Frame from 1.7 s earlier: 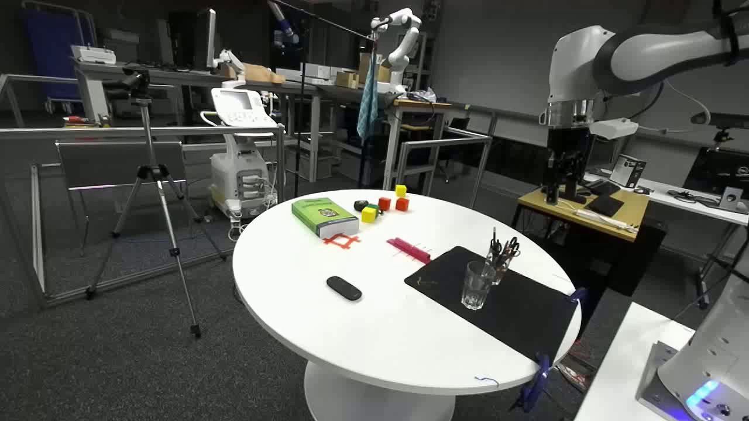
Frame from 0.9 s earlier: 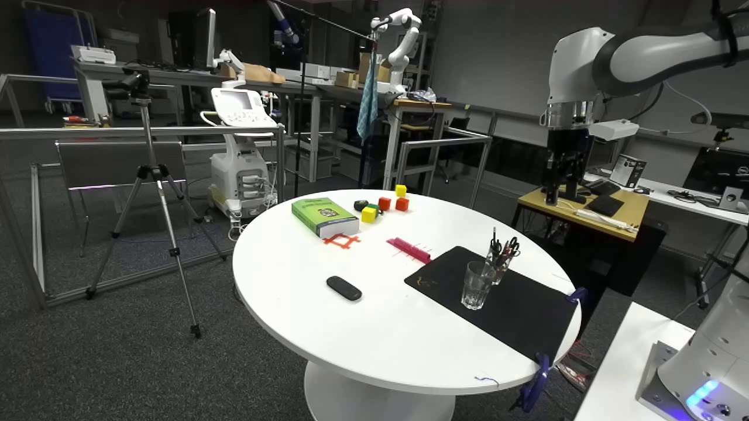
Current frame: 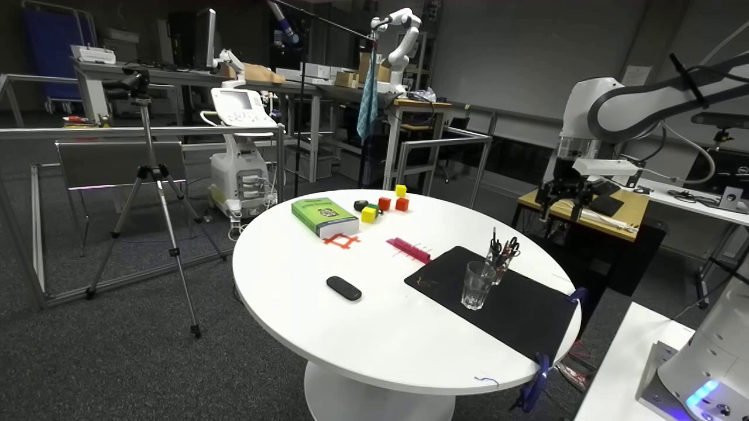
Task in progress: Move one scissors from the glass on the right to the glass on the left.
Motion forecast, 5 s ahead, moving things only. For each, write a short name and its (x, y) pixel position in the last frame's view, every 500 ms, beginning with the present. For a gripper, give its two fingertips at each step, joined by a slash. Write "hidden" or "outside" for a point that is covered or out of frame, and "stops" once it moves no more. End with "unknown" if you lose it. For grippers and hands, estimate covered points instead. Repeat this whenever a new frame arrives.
black-handled scissors: (504, 257) (504, 257) (504, 257) (504, 257) (504, 257) (504, 257) (505, 257) (506, 251) (507, 242) (507, 231) (503, 217)
gripper: (572, 220)/(543, 221) (560, 225)/(532, 221) (548, 235)/(520, 230) (542, 242)/(515, 238) (535, 246)/(509, 242) (524, 250)/(510, 248) (516, 250)/(514, 249) (516, 248)/(513, 247) (514, 239)/(512, 238) (518, 222)/(515, 221) (520, 202)/(517, 201)

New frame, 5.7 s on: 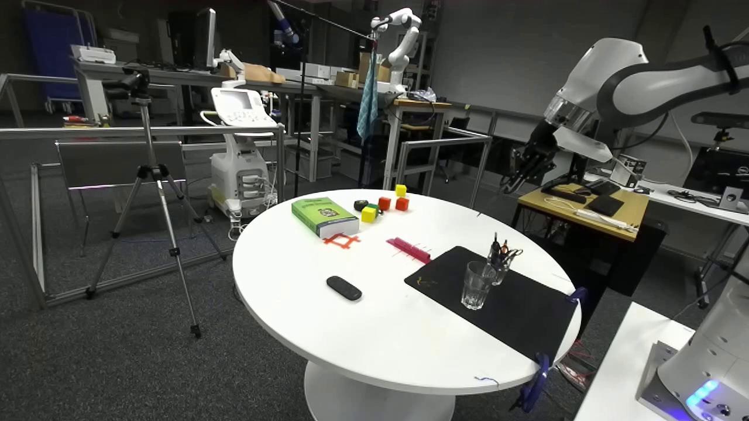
black-handled scissors: (499, 195) (493, 209) (495, 216) (497, 220) (499, 230) (502, 240) (498, 247) (492, 254) (487, 263) (485, 272) (481, 276)
gripper: (512, 188)/(509, 187) (507, 201)/(504, 201) (510, 204)/(507, 202) (511, 209)/(508, 208) (515, 220)/(512, 219) (516, 230)/(513, 230) (508, 233)/(505, 232) (502, 242)/(499, 241) (498, 252)/(495, 251) (499, 264)/(496, 264) (506, 266)/(489, 264)

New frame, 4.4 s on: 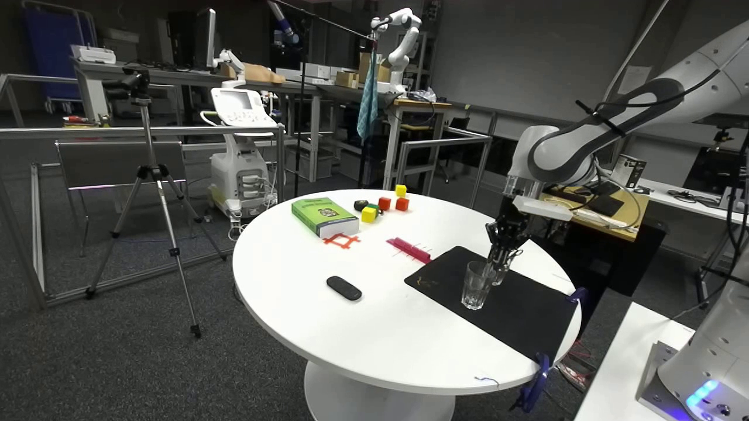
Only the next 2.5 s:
gripper: (499, 262)/(496, 262) (505, 267)/(490, 265) (510, 261)/(483, 256) (510, 244)/(483, 238) (533, 224)/(503, 219) (549, 219)/(518, 214)

